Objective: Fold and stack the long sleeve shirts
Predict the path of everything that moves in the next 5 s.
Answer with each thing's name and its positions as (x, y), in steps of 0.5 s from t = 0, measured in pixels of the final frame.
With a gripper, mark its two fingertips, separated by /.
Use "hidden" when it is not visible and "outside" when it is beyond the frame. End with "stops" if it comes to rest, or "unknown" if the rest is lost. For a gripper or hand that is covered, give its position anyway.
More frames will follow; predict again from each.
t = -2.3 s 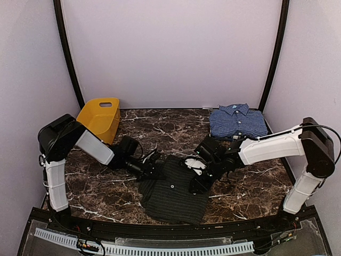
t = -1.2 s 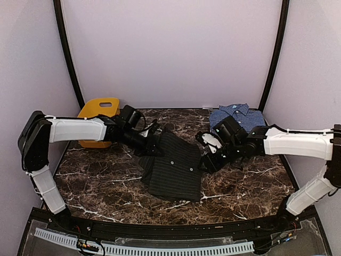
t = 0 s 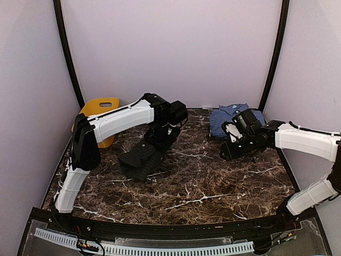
dark pinstriped shirt: (148, 153) (163, 163) (166, 166) (167, 165) (167, 167) (175, 173) (184, 175) (184, 175) (179, 172) (168, 170) (167, 170)
left gripper: (161, 147)/(159, 148) (184, 159)/(181, 160) (186, 164)/(182, 164) (168, 160)/(163, 164) (163, 171)/(157, 176) (175, 191)/(169, 197) (203, 189)/(196, 194) (171, 146)/(166, 152) (164, 157)/(160, 161) (148, 170)/(142, 175) (145, 147)/(144, 154)
right gripper: (221, 155)/(225, 159) (224, 157)/(228, 161) (222, 158)/(226, 162) (218, 154)/(223, 159) (215, 154)/(221, 158) (214, 154)/(220, 158) (216, 155)/(222, 160) (210, 176)/(215, 181) (197, 175)/(202, 179) (187, 153)/(191, 158) (220, 116)/(221, 123)

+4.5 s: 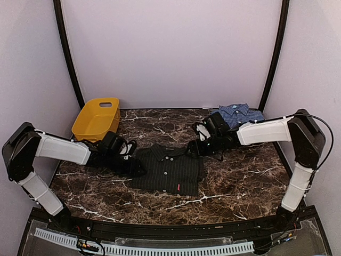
dark pinstriped shirt: (167, 170) (167, 170) (167, 170) (167, 170) (167, 170) (167, 170) (167, 170) (166, 170) (163, 170) (161, 171) (168, 160)
blue checked shirt: (238, 123) (238, 123) (238, 123) (238, 125) (241, 135) (239, 143) stops
black shirt with white lettering: (238, 129) (238, 129) (238, 129) (238, 130) (240, 141) (238, 148) stops
left gripper: (147, 171)/(141, 177) (145, 148)/(144, 154) (145, 150)/(143, 157) (145, 151)/(143, 157) (145, 152)/(142, 158) (143, 154)/(140, 161) (142, 157)/(140, 164) (143, 161)/(140, 167) (143, 166)/(141, 169) (144, 170)/(142, 172) (152, 159)/(151, 161)
right gripper: (186, 151)/(190, 156) (221, 115)/(222, 122) (231, 107)/(235, 111) (231, 123)/(236, 127) (234, 136)/(239, 140) (223, 150)/(227, 154) (205, 163)/(208, 168) (194, 168)/(196, 173) (186, 170)/(188, 174) (180, 172)/(182, 175) (188, 163)/(190, 165)

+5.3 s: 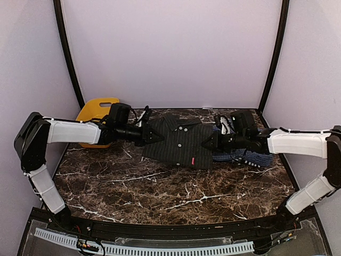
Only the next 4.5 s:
dark pinstriped shirt: (178, 141) (219, 121) (233, 133) (238, 140) stops
left gripper: (165, 138)/(163, 140) (204, 119)/(202, 121) (218, 132)/(217, 134) (219, 136)/(217, 139) (200, 124)/(197, 129) (173, 121)/(169, 128) (134, 127)/(130, 138) (111, 120)/(108, 133) (109, 117)/(106, 132) (108, 113)/(104, 130)
right gripper: (201, 143)/(204, 146) (242, 125)/(244, 128) (255, 135)/(257, 137) (267, 139)/(270, 143) (262, 135)/(266, 140) (259, 137)/(264, 142) (259, 134)/(263, 140) (258, 110)/(264, 120) (259, 107)/(266, 119) (261, 104)/(267, 119)

